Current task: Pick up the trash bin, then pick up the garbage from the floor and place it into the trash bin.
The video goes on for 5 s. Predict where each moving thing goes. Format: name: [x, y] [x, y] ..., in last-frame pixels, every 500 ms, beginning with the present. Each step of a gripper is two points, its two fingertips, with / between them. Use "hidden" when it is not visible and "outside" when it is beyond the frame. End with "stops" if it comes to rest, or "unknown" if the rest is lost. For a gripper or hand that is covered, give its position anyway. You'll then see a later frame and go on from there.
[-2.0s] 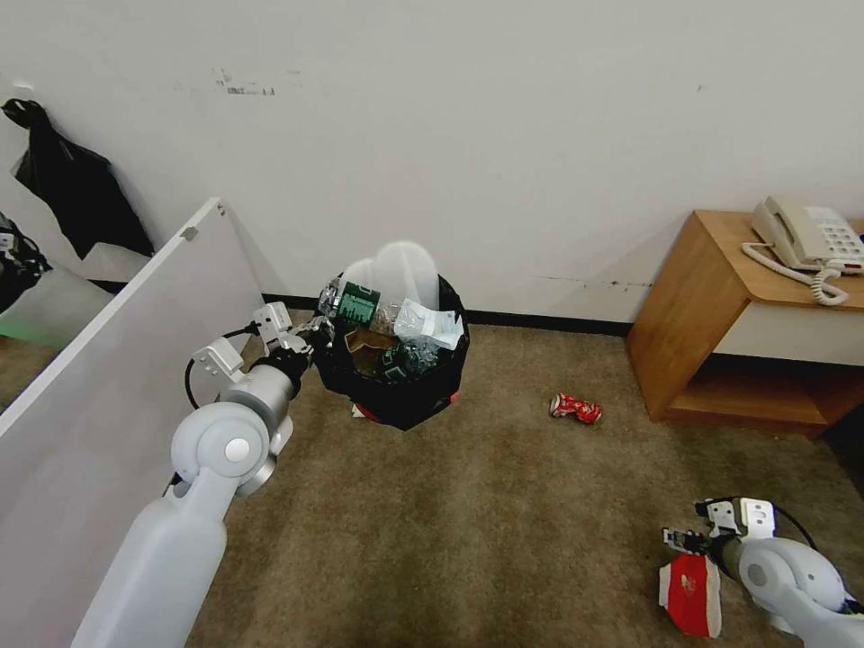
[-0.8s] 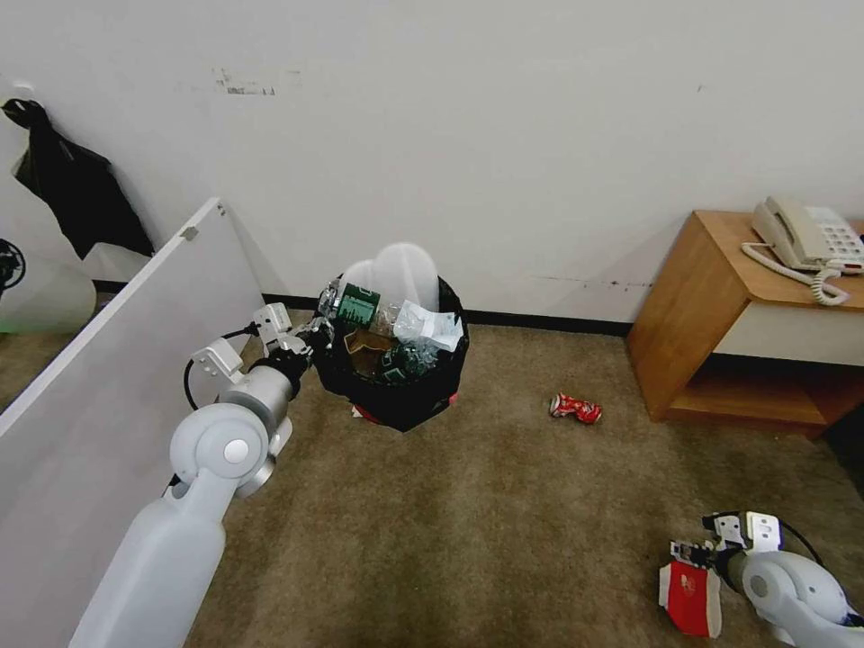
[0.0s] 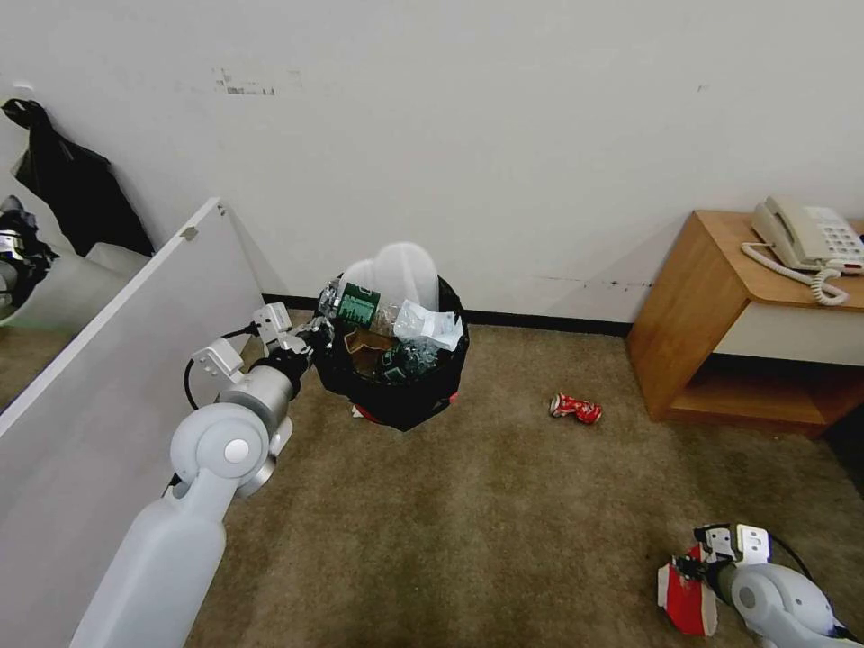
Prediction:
trash bin with black liner: [391, 351] [392, 352] [393, 356] [395, 361] [396, 369] [396, 373] [401, 384] [420, 407] [457, 425] [481, 432] [494, 432]
red paper cup: [689, 591] [685, 570] [669, 529] [630, 485] [596, 438] [577, 394] [564, 342] [545, 310] [520, 337] [509, 358] [508, 364]
robot's left gripper: [334, 309]/[335, 309] [334, 310]/[336, 309] [336, 314]/[337, 313] [336, 315]/[337, 315] [339, 327]/[341, 326] [334, 332]/[336, 331] [344, 337]/[346, 336] [364, 355]/[366, 354] [403, 369]/[405, 368] [442, 368]/[444, 368] [453, 369]/[455, 369]
robot's right gripper: [705, 564]/[675, 557] [688, 550]/[687, 550] [670, 504]/[670, 504] [625, 468]/[624, 468] [590, 401]/[590, 401] [578, 365]/[578, 365] [566, 310]/[566, 310] [546, 273]/[546, 273] [509, 303]/[509, 303] [497, 346]/[497, 346] [497, 354]/[497, 354]

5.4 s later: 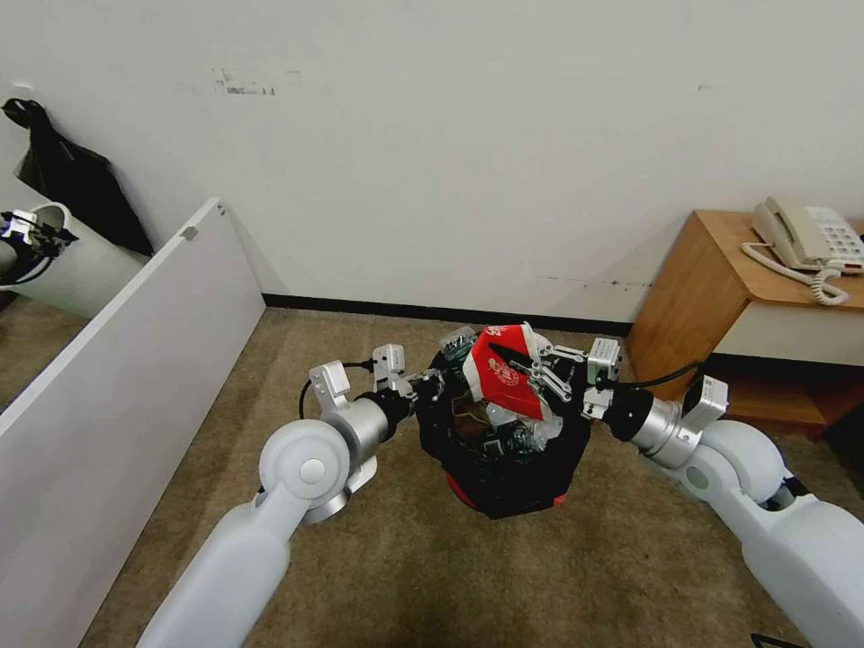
trash bin with black liner: [504, 432] [496, 422] [489, 415] [480, 417] [462, 410] [447, 402] [442, 399] stops
red paper cup: [508, 370] [504, 376] [500, 381] [493, 380] [474, 376] [458, 368] [453, 364] stops
crushed red soda can: hidden hidden [575, 408] [575, 408] [575, 408] [575, 408] [575, 408] [575, 408] [575, 408] [575, 409] [583, 427]
robot's left gripper: [450, 369]/[452, 368] [440, 364]/[442, 364] [436, 360]/[438, 360] [428, 365]/[429, 364] [409, 360]/[410, 360] [390, 354]/[392, 354] [385, 352]/[387, 351] stops
robot's right gripper: [500, 343]/[497, 347] [511, 321]/[491, 352] [523, 311]/[493, 360] [542, 274]/[509, 321] [580, 223]/[540, 269] [604, 232]/[555, 261] [609, 255]/[558, 274] [624, 300]/[569, 305] [626, 318]/[571, 328] [626, 332]/[573, 343] [627, 327]/[572, 339]

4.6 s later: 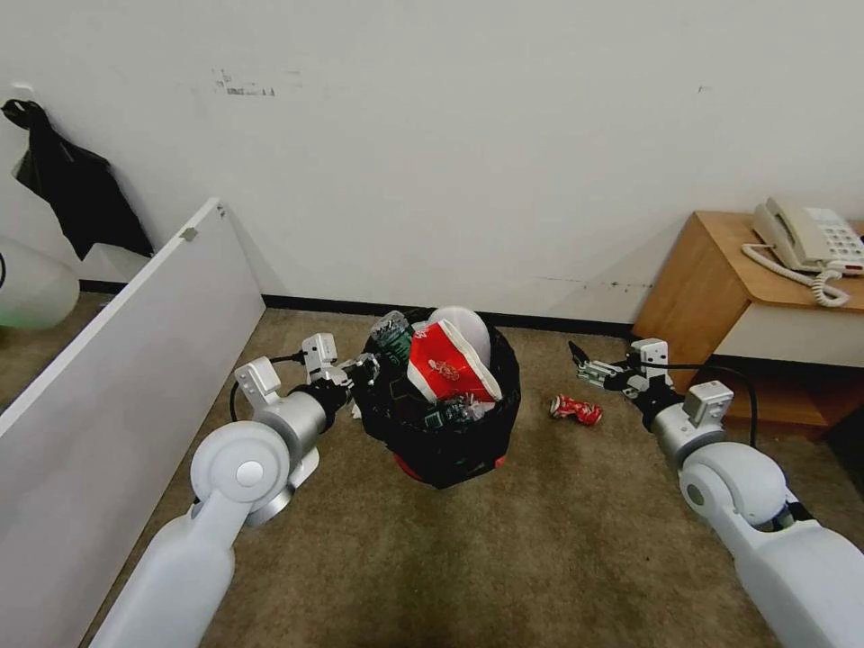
crushed red soda can: [575, 409] [585, 432] [583, 429] [597, 471] [605, 497] stops
robot's right gripper: [626, 333]/[572, 344] [627, 326]/[573, 338] [626, 324]/[571, 337] [627, 319]/[572, 332] [626, 317]/[571, 330] [624, 315]/[570, 329] [634, 327]/[580, 342] [628, 362]/[579, 379] [626, 372]/[586, 401] [641, 398]/[608, 432] [643, 423]/[613, 459]

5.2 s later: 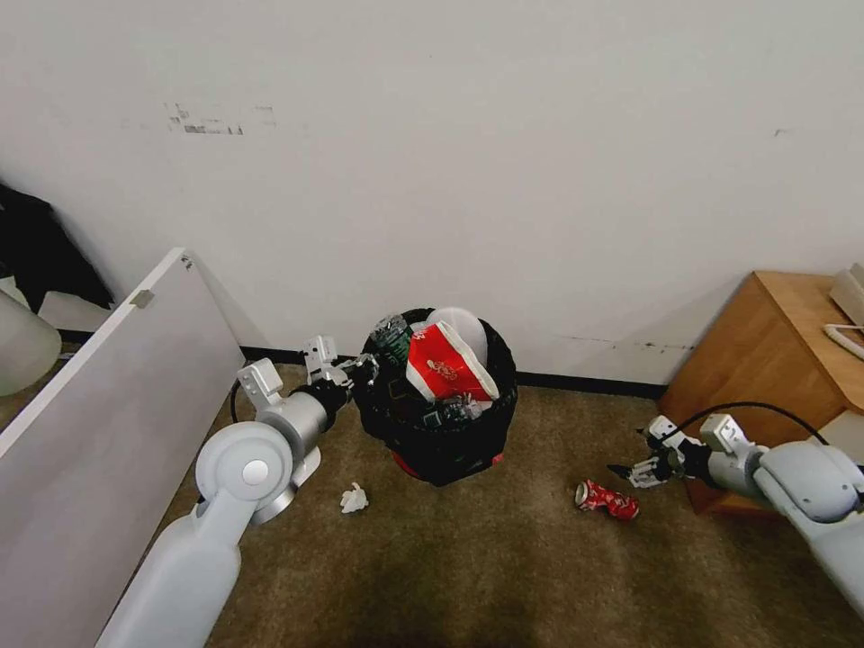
trash bin with black liner: [437, 397] [439, 398] [441, 398] [444, 398] [446, 397] [451, 398] [453, 398] [453, 397] [454, 396] stops
red paper cup: [450, 364] [452, 366] [455, 366] [457, 366] [459, 366] [463, 367] [465, 367] [466, 366] [467, 365] stops
crushed red soda can: [606, 499] [606, 499] [606, 499] [606, 499] [606, 499] [606, 499] [607, 499] [607, 499] [607, 487] [607, 455] [606, 424]
robot's left gripper: [382, 350]/[384, 349] [385, 352]/[386, 351] [388, 351]/[389, 350] [391, 350]/[393, 349] [394, 350]/[395, 350] [397, 352]/[399, 351] [400, 351]/[402, 350] [401, 351]/[402, 351] [402, 350]/[403, 349] stops
robot's right gripper: [641, 430]/[611, 465] [641, 449]/[614, 484] [638, 454]/[613, 491] [640, 461]/[616, 499] [631, 466]/[608, 503] [619, 470]/[597, 506] [614, 480]/[599, 505] [604, 495]/[600, 500] [609, 496]/[608, 498] [611, 474]/[610, 475] [604, 425]/[603, 427]

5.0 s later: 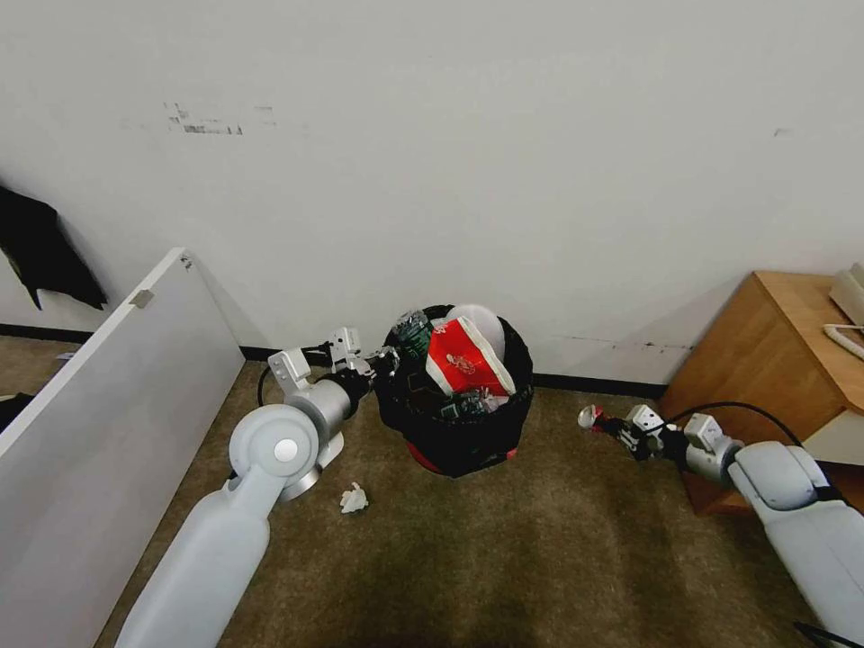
trash bin with black liner: [454, 390] [451, 389] [452, 392] [455, 396] [459, 400] [468, 404] [473, 408] [474, 410] [476, 409] [480, 411] [486, 413]
red paper cup: [467, 359] [464, 359] [465, 361] [468, 365] [473, 369] [480, 373] [486, 377] [488, 379] [489, 379] [493, 382] [498, 389]
crushed red soda can: [606, 424] [606, 385] [597, 352] [582, 322] [566, 299] [546, 305] [530, 313] [520, 325] [515, 338] [512, 346] [507, 358]
robot's left gripper: [403, 344]/[404, 344] [400, 343]/[401, 342] [395, 344]/[397, 344] [399, 349]/[400, 348] [406, 352]/[408, 351] [415, 358]/[417, 358] [419, 360]/[421, 359] [421, 361]/[423, 360] [424, 361]/[425, 360] [428, 360]/[430, 360] [434, 362]/[436, 362]
robot's right gripper: [604, 425]/[603, 427] [602, 388]/[601, 390] [611, 342]/[610, 344] [603, 304]/[601, 306] [567, 298]/[565, 301] [545, 304]/[543, 307] [534, 310]/[533, 313] [524, 326]/[523, 329] [519, 338]/[518, 341] [514, 345]/[513, 349] [512, 360]/[511, 362]

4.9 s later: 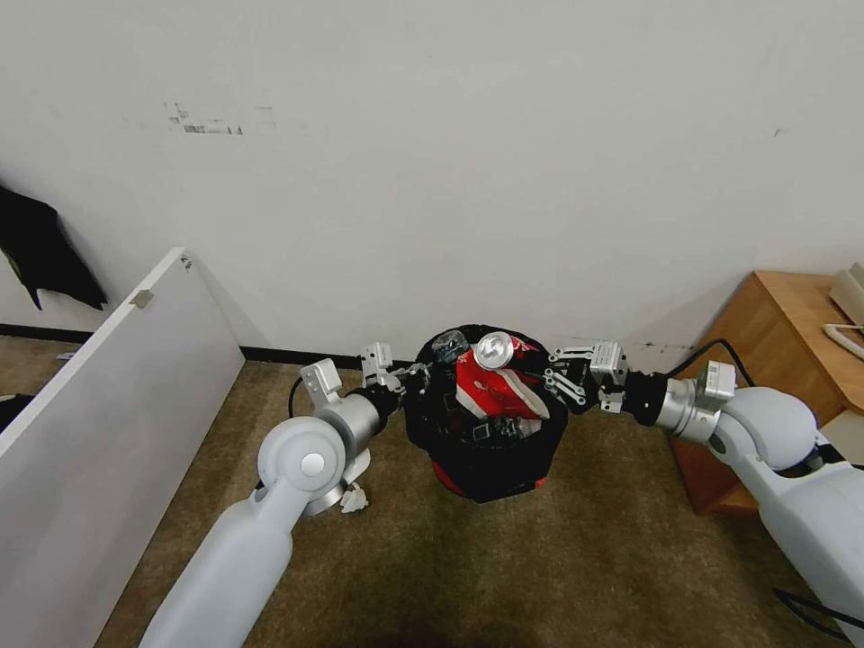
trash bin with black liner: [486, 413] [487, 414] [491, 412] [491, 412] [491, 412] [491, 410] [491, 409] [487, 408] [483, 408] [475, 400] [456, 387]
red paper cup: [498, 387] [498, 393] [495, 396] [495, 397] [494, 399] [494, 398] [493, 395] [489, 394] [486, 394] [477, 387] [458, 375]
crushed red soda can: [508, 356] [506, 366] [504, 375] [503, 374] [502, 373] [506, 375] [513, 383] [528, 395] [528, 395] [522, 387] [505, 374]
robot's left gripper: [434, 362]/[436, 361] [435, 362]/[437, 362] [439, 360]/[441, 359] [441, 358]/[443, 358] [438, 359]/[440, 358] [439, 359]/[441, 359] [440, 359]/[441, 358] [435, 358]/[437, 358] [432, 358]/[434, 358] [426, 356]/[427, 355] [399, 337]/[401, 337]
robot's right gripper: [511, 358]/[510, 361] [509, 368]/[508, 370] [505, 377]/[505, 380] [505, 380]/[504, 383] [507, 369]/[503, 379] [516, 348]/[501, 389] [526, 333]/[505, 391] [542, 310]/[518, 369] [548, 301]/[522, 362] [564, 278]/[533, 336] [592, 245]/[547, 292]

